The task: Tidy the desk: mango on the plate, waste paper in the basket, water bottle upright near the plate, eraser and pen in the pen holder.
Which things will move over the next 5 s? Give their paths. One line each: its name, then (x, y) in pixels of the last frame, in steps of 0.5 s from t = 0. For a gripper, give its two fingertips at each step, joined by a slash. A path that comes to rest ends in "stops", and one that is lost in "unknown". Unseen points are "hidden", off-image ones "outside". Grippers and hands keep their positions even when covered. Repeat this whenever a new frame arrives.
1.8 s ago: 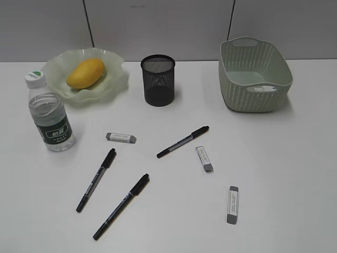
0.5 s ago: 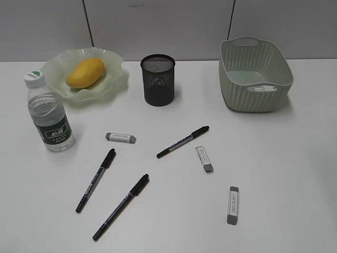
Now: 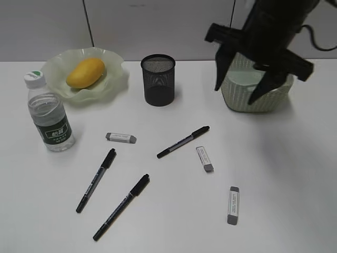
black marker pen: (183, 142) (183, 142) (183, 142) (183, 142) (184, 143) (187, 146) (189, 147) (181, 146) (165, 135) (154, 102) (157, 41)
robot's right gripper: (222, 86)/(251, 99) (177, 101)/(200, 113) (176, 112)/(193, 124) (177, 128)/(193, 139) (174, 131)/(189, 142) (181, 138)/(189, 143) (189, 141)/(193, 143) (182, 141)/(186, 142) (163, 133)/(168, 133) (151, 99)/(156, 99) (156, 46)/(160, 46)

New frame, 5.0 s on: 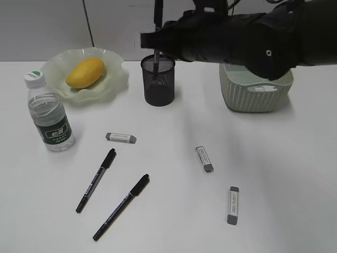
black marker pen: (157, 36) (154, 26) (153, 26) (155, 49) (160, 71) (163, 74) stops
robot's right gripper: (158, 41)/(163, 42) (162, 15)/(166, 15) (153, 27)/(157, 26) (155, 38)/(160, 36) (152, 44)/(166, 40) (164, 23)/(180, 21) (203, 32)/(221, 31) (283, 33)/(298, 33) (333, 74)/outside outside outside

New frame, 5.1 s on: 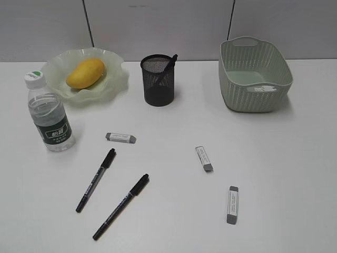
robot's left gripper: outside outside outside outside outside outside outside (36, 164)/(68, 173) (84, 149)/(109, 157) (90, 164)/(111, 171) (95, 173)/(111, 180)

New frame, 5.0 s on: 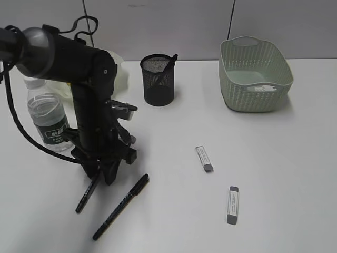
black marker pen: (96, 180) (95, 181) (99, 172) (121, 139) (151, 48) (160, 22) (160, 34) (158, 46) (156, 58) (154, 67) (154, 67)
robot's left gripper: (95, 173)/(111, 180) (96, 174)/(106, 178) (98, 175)/(101, 176) (116, 149)/(120, 151) (151, 49)/(155, 49) (159, 13)/(163, 14) (159, 27)/(162, 27) (154, 45)/(164, 47) (143, 45)/(164, 51) outside/(129, 3) outside/(26, 3)

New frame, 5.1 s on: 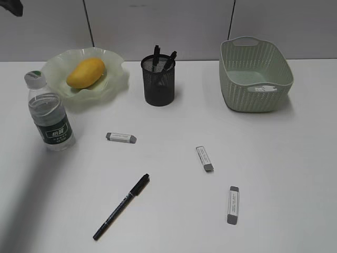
robot's left gripper: outside/(18, 10) outside outside stops
robot's right gripper: outside outside outside outside outside outside outside outside outside (253, 100)/(292, 110) (150, 129)/(182, 137)

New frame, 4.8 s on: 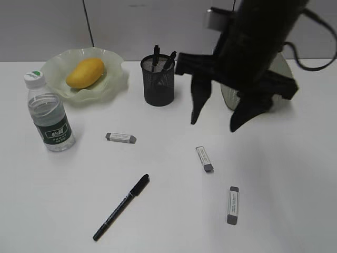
black marker pen: (122, 207) (122, 207) (122, 207) (122, 207) (122, 207) (122, 207) (127, 208) (136, 210) (143, 209) (133, 172) (152, 91)
robot's right gripper: (198, 116)/(233, 124) (117, 140)/(146, 152) (108, 165)/(131, 179) (110, 190)/(132, 202) (118, 190)/(139, 201) (122, 191)/(140, 201) (128, 194)/(134, 197) (130, 199)/(137, 198) (132, 201)/(138, 197) (124, 167)/(130, 163) (145, 85)/(152, 83)

